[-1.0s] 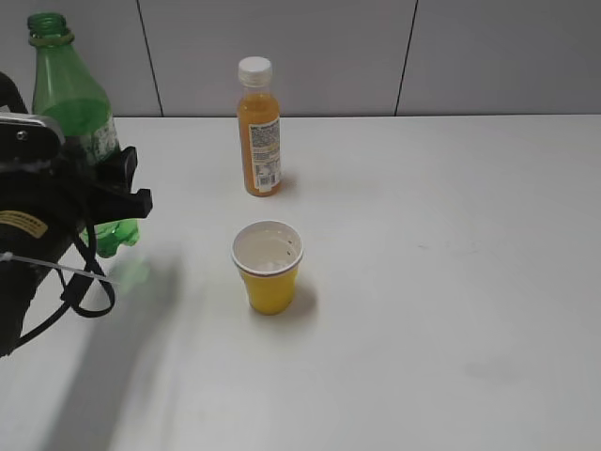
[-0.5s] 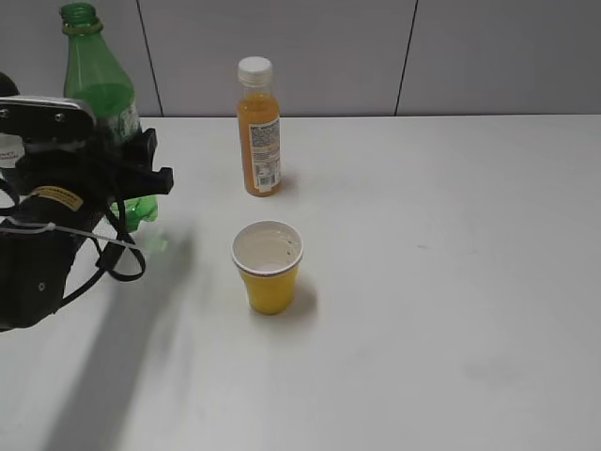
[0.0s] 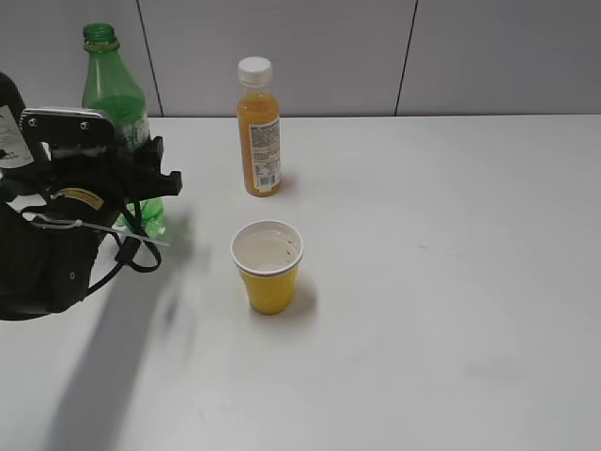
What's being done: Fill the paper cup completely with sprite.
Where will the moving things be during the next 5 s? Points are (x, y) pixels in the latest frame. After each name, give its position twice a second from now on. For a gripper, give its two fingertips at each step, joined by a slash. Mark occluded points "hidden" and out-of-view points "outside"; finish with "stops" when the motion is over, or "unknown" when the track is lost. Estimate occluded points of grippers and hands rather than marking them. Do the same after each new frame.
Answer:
green Sprite bottle: (123, 138) (90, 140) (98, 142) stops
robot's left gripper: (117, 142)/(156, 147) (85, 148)/(124, 149) (99, 147)/(137, 149) (87, 164)/(142, 167) (55, 171)/(116, 177) (7, 176)/(73, 183) (2, 171)/(68, 182) (2, 141)/(67, 162) outside outside outside

